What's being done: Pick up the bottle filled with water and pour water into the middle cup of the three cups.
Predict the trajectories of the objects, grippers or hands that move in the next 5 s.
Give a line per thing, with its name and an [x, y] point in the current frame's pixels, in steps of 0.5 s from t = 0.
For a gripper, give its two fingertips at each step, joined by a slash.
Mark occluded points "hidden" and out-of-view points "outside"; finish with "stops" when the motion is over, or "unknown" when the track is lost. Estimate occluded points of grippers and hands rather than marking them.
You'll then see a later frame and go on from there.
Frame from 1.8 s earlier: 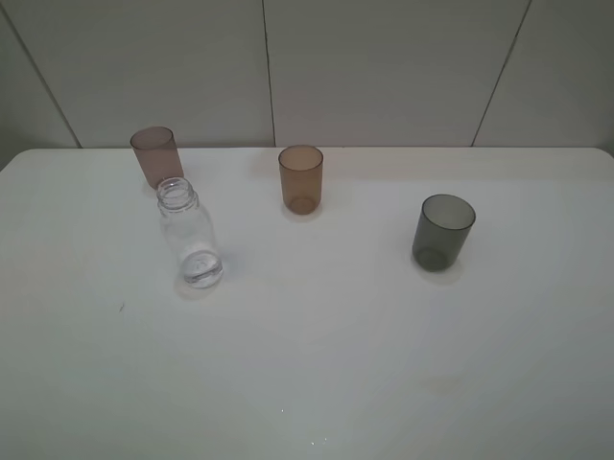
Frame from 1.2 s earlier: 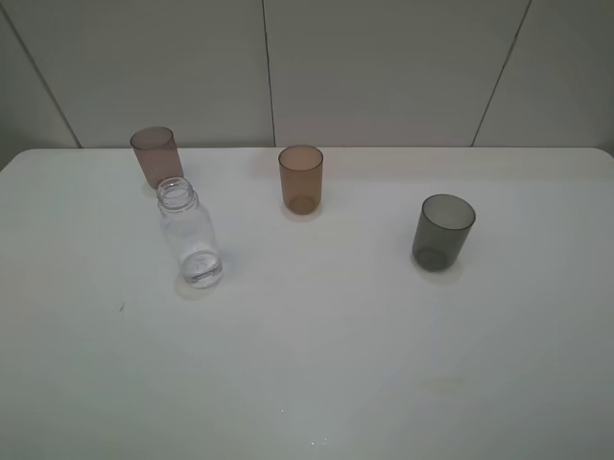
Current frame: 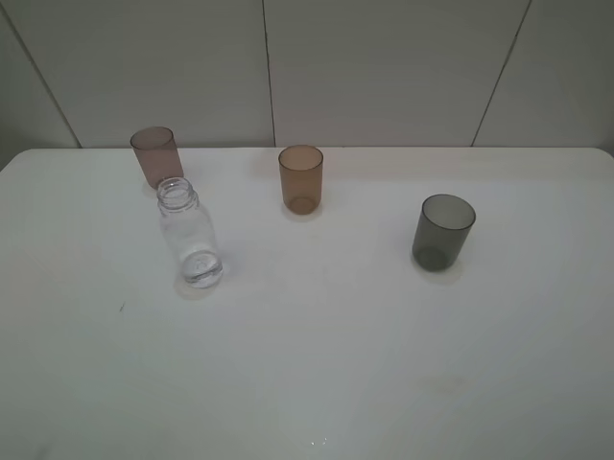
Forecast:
clear plastic bottle: [190, 235] [190, 235] [190, 235] [190, 235] [190, 235] [190, 235] [190, 235] [191, 234] [195, 231] [199, 228] [204, 226]
black robot gripper: outside [89, 179]/[23, 161] [153, 251]/[76, 225] [165, 262]/[98, 235] [180, 249]/[117, 232] [198, 248]/[138, 235] [212, 252]/[154, 236] [224, 253]/[166, 236] [233, 250]/[175, 232] [241, 247]/[183, 229] [241, 244]/[188, 227]

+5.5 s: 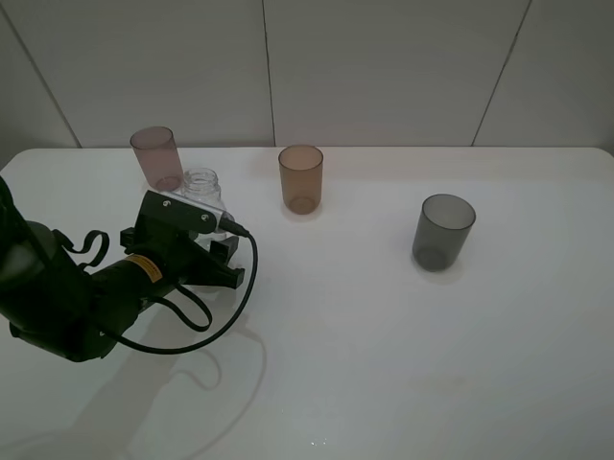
clear plastic bottle: [208, 225] [205, 216] [217, 179] [228, 143] [221, 130] [209, 128] [214, 122] [223, 125] [223, 126] [231, 125] [237, 126]
black robot gripper: [238, 240]/[193, 225] [236, 231]/[190, 216] [246, 202]/[202, 179] [250, 171]/[211, 140] [236, 154]/[203, 120] [221, 143]/[194, 109] [227, 137]/[207, 100] [231, 145]/[219, 102] [228, 149]/[221, 104] [234, 148]/[231, 103] [234, 149]/[241, 103]

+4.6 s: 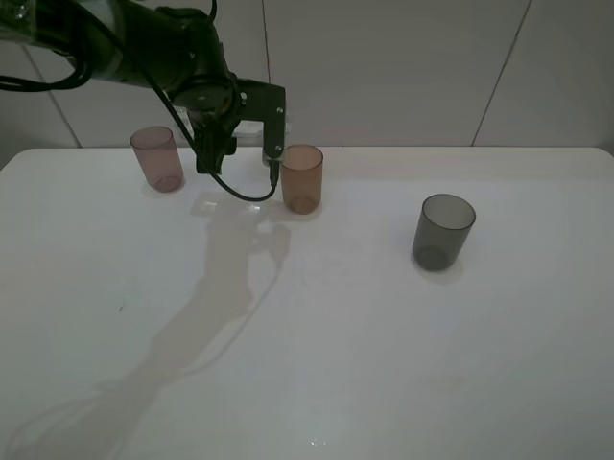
clear plastic bottle: [233, 125] [238, 124] [241, 116] [243, 110] [243, 112] [244, 110] [247, 105] [252, 101] [255, 101] [255, 102] [254, 66]
black robot gripper: [236, 148]/[233, 103] [234, 147]/[242, 102] [234, 137]/[246, 94] [233, 131]/[247, 88] [231, 134]/[251, 90] [232, 131]/[253, 88] [236, 125]/[260, 84] [240, 121]/[268, 81] [242, 120]/[272, 82] [242, 120]/[272, 82] [252, 96]/[255, 47]

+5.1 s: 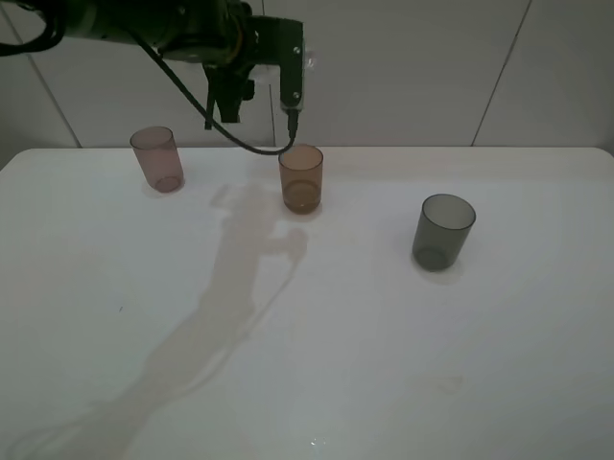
clear plastic bottle: [253, 59] [234, 93] [233, 160] [235, 197] [220, 223] [222, 222] [235, 232] [244, 238] [252, 243] [263, 251] [270, 255]
black robot gripper: [253, 92]/[252, 40] [265, 109]/[224, 82] [256, 170]/[214, 157] [253, 217]/[212, 203] [242, 251]/[200, 230] [250, 245]/[200, 221] [228, 174]/[172, 151] outside outside outside outside

